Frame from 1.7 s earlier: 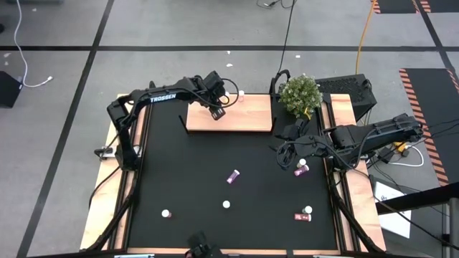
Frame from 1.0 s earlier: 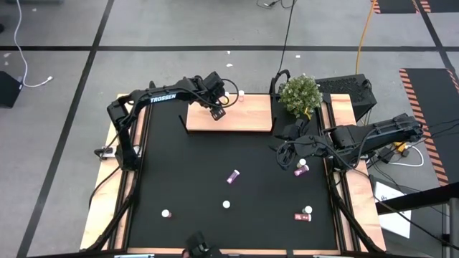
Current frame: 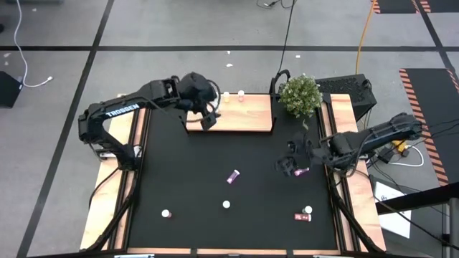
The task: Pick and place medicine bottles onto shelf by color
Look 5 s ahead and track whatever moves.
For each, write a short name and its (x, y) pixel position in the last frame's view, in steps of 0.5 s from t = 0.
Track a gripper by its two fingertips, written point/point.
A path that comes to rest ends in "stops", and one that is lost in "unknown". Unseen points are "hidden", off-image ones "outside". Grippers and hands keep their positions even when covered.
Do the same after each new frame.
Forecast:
yellow medicine bottle: hidden (301, 163) (300, 163) (298, 162) (296, 161) (285, 164) (273, 167) (260, 170) (260, 170) (260, 170) (259, 159)
left gripper: (210, 109)/(219, 115) (211, 127)/(218, 134) (214, 131)/(220, 138) (219, 132)/(224, 139) (223, 132)/(227, 140) (234, 141)/(235, 150) (246, 151)/(245, 163) (259, 162)/(254, 175) (261, 164)/(257, 173) (261, 166)/(258, 171) (260, 155)/(258, 161)
right gripper: (282, 158)/(277, 168) (297, 180)/(292, 194) (298, 178)/(295, 191) (297, 170)/(294, 180) (295, 162)/(293, 169) (285, 162)/(284, 169) (273, 165)/(272, 172) (261, 167)/(261, 174) (261, 167)/(261, 174) (261, 167)/(261, 174) (263, 153)/(262, 166)

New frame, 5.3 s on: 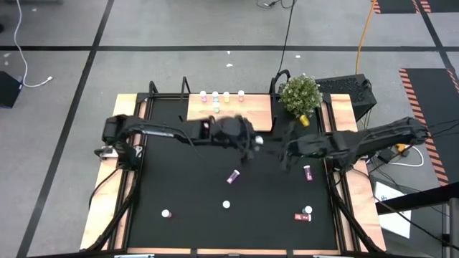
yellow medicine bottle: (257, 143) (235, 93) (238, 99) (242, 104) (245, 109) (248, 116) (250, 117) (250, 117) (250, 115) stops
left gripper: (260, 139)/(257, 145) (236, 86)/(239, 92) (239, 91)/(240, 98) (241, 96)/(241, 103) (244, 101)/(243, 108) (246, 108)/(245, 115) (247, 110)/(246, 117) (247, 109)/(247, 116) (248, 107)/(248, 115) stops
right gripper: (266, 138)/(265, 151) (282, 128)/(278, 139) (275, 121)/(271, 133) (268, 115)/(264, 126) (262, 110)/(259, 122) (258, 114)/(258, 126) (255, 117)/(254, 129) (255, 117)/(252, 126) (255, 114)/(252, 121) stops

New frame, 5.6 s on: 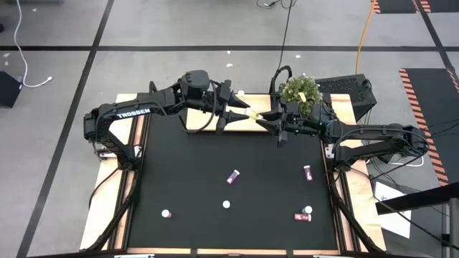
yellow medicine bottle: (254, 115) (254, 115) (246, 112) hidden hidden hidden (227, 106) stops
left gripper: (250, 106)/(250, 117) (250, 108)/(250, 115) (243, 104)/(243, 112) (234, 102)/(235, 110) (228, 101)/(229, 108) (227, 101)/(228, 108) (227, 101)/(229, 108) (226, 100)/(229, 108) (226, 98)/(229, 108) (224, 85)/(227, 97) (236, 78)/(243, 88)
right gripper: (258, 114)/(255, 120) (258, 115)/(255, 122) (258, 115)/(255, 125) (260, 112)/(255, 121) (262, 110)/(256, 119) (262, 110)/(256, 119) (262, 110)/(256, 119) (262, 111)/(256, 120) (262, 113)/(257, 121) (278, 123)/(274, 132) (295, 145)/(292, 155)

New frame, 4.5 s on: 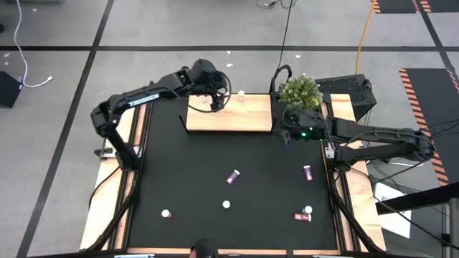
purple medicine bottle: (308, 173) (308, 173) (309, 173) (312, 173) (314, 173) (314, 173) (314, 173) (314, 173) hidden hidden (268, 146)
left gripper: (224, 85)/(227, 97) (236, 78)/(243, 88) (243, 87)/(248, 97) (246, 107)/(246, 118) (248, 116)/(249, 126) (246, 96)/(250, 104) (244, 87)/(247, 96) (242, 90)/(245, 98) (240, 88)/(244, 96) (234, 96)/(239, 104) (242, 109)/(245, 118)
right gripper: (278, 123)/(274, 132) (295, 145)/(292, 155) (301, 156)/(298, 166) (300, 159)/(297, 169) (298, 161)/(296, 171) (298, 162)/(296, 172) (306, 166)/(307, 176) (310, 170)/(315, 172) (309, 170)/(316, 170) (297, 162)/(303, 164) (275, 148)/(273, 154)

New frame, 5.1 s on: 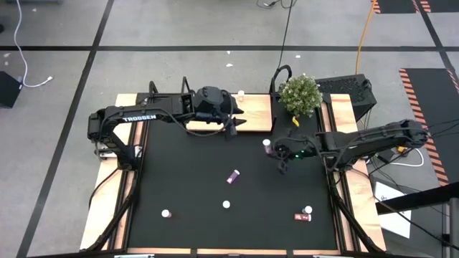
purple medicine bottle: (268, 146) (247, 138) (239, 137) (238, 137) (229, 125) (214, 106) hidden hidden hidden hidden hidden
left gripper: (244, 112)/(247, 120) (239, 125)/(236, 138) (240, 131)/(235, 140) (240, 132)/(235, 139) (231, 121)/(227, 127) (217, 102)/(214, 108) (202, 94)/(204, 100) (203, 100)/(206, 106) (202, 102)/(206, 108) (201, 98)/(207, 103) (200, 93)/(207, 98)
right gripper: (270, 145)/(268, 152) (250, 137)/(247, 143) (241, 135)/(239, 142) (241, 134)/(239, 143) (243, 129)/(241, 140) (247, 120)/(245, 134) (248, 120)/(246, 134) (248, 120)/(246, 134) (248, 120)/(246, 134) (248, 123)/(246, 137) (248, 126)/(247, 139)

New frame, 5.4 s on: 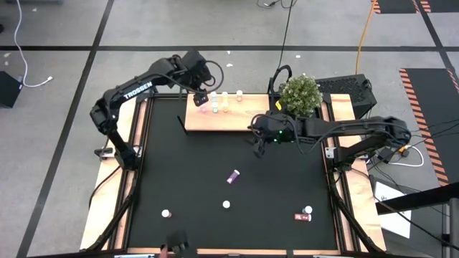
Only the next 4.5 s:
red medicine bottle: (303, 217) (303, 217) (303, 217) (303, 217) hidden hidden (268, 187) (269, 151) (268, 141) (265, 133)
left gripper: (199, 89)/(208, 95) (219, 114)/(223, 123) (242, 158)/(236, 168) (244, 167)/(246, 182) (234, 182)/(233, 199) (226, 191)/(224, 211) (230, 178)/(235, 200) (250, 155)/(248, 171) (264, 138)/(263, 153) (263, 130)/(259, 147)
right gripper: (248, 128)/(247, 141) (265, 139)/(262, 152) (281, 176)/(279, 190) (289, 206)/(294, 220) (290, 209)/(292, 219) (287, 206)/(287, 213) (268, 183)/(268, 190) (268, 146)/(270, 153) (267, 135)/(267, 143) (265, 128)/(263, 136)

